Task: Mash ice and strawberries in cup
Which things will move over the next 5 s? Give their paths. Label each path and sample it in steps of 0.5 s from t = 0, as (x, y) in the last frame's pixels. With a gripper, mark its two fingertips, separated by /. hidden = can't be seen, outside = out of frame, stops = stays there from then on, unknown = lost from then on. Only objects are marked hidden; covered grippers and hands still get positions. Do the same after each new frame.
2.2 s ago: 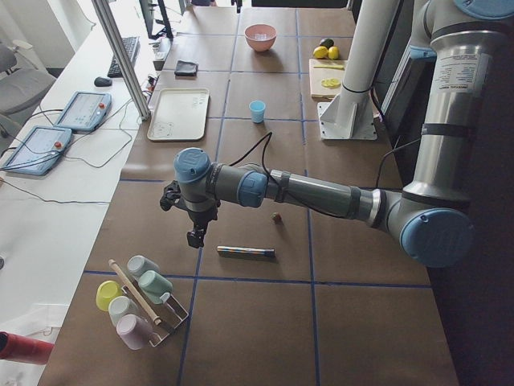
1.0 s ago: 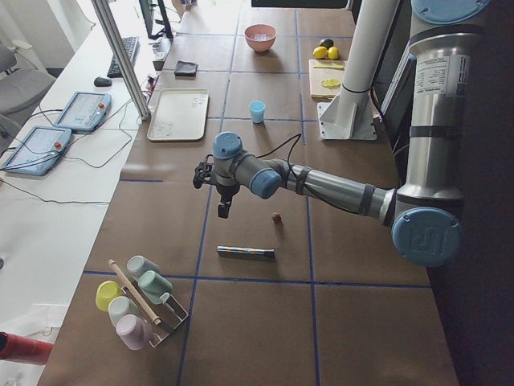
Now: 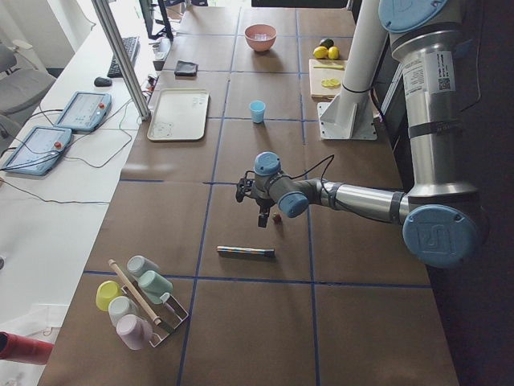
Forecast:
small red strawberry: (276, 217) (276, 217) (276, 217) (275, 215) (271, 203) (257, 167) (243, 131) (246, 116) (253, 102) hidden hidden
robot's left gripper: (265, 226)/(269, 206) (273, 224)/(276, 205) (276, 224)/(279, 205) (276, 221)/(278, 212) (270, 208)/(272, 201) (251, 174)/(254, 168) (240, 136)/(242, 130) (248, 117)/(249, 112) (255, 104)/(255, 100) stops

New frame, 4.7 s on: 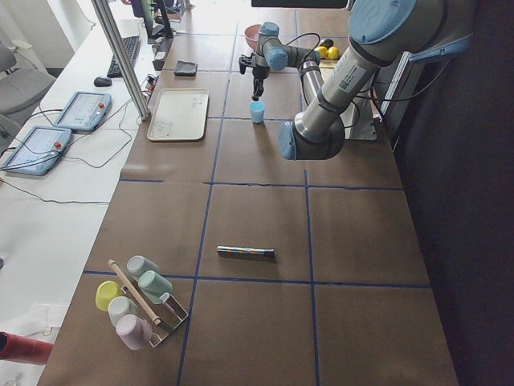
steel muddler with black tip: (246, 252) (246, 252) (246, 252) (246, 252) (246, 252) (246, 252) (246, 252) (246, 252) (246, 252) (238, 230) (227, 198)
robot's left gripper: (256, 102)/(255, 98) (258, 105)/(257, 94) (249, 124)/(251, 111) (230, 156)/(236, 140) (223, 215)/(233, 196) (222, 260)/(229, 237) (227, 268)/(231, 245) (232, 265)/(237, 243) (233, 261)/(237, 245) (231, 248)/(233, 242) (218, 201)/(221, 195)

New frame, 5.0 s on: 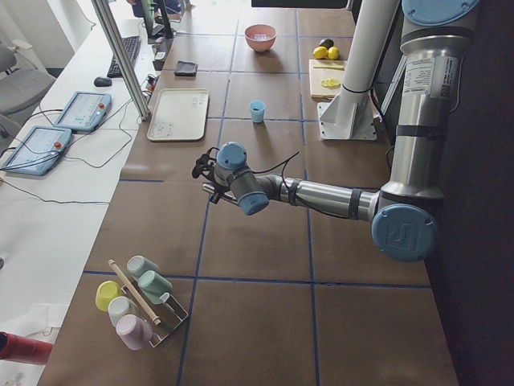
steel muddler with black tip: (227, 198) (237, 157) (246, 116) (256, 75) (252, 68) (252, 74) (254, 82) (255, 90) (255, 87) (250, 84) (244, 81)
robot's left gripper: (218, 201)/(221, 195) (217, 125)/(221, 120) (232, 78)/(237, 74) (248, 65)/(253, 62) (245, 59)/(250, 57) (244, 69)/(249, 67) (248, 79)/(253, 77) (250, 82)/(255, 80) (250, 81)/(255, 79) (248, 65)/(254, 63) (236, 67)/(241, 65)

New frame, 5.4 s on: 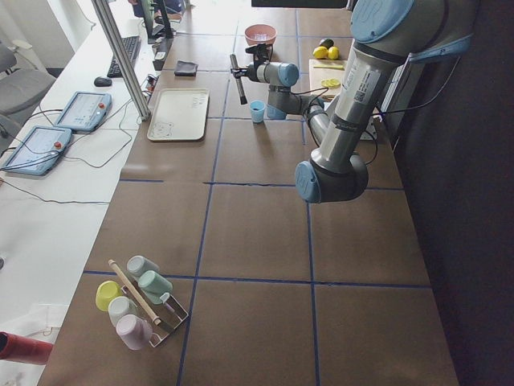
steel muddler with black tip: (239, 79) (233, 107) (228, 135) (227, 178) (228, 222) (231, 233) (234, 245) (236, 254) stops
robot's left gripper: (231, 74)/(236, 73) (232, 95)/(237, 96) (218, 130)/(224, 128) (201, 178)/(206, 174) (215, 228)/(218, 222) (217, 256)/(218, 249) (223, 261)/(224, 254) (224, 260)/(226, 250) (222, 257)/(226, 235) (214, 264)/(222, 241) (207, 278)/(216, 251)

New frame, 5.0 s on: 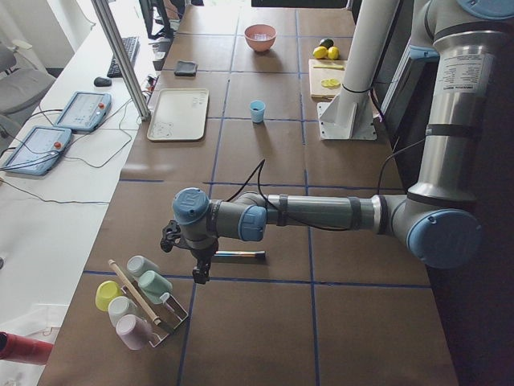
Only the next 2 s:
robot's left gripper: (207, 278)/(216, 251) (213, 283)/(220, 255) (221, 291)/(226, 261) stops

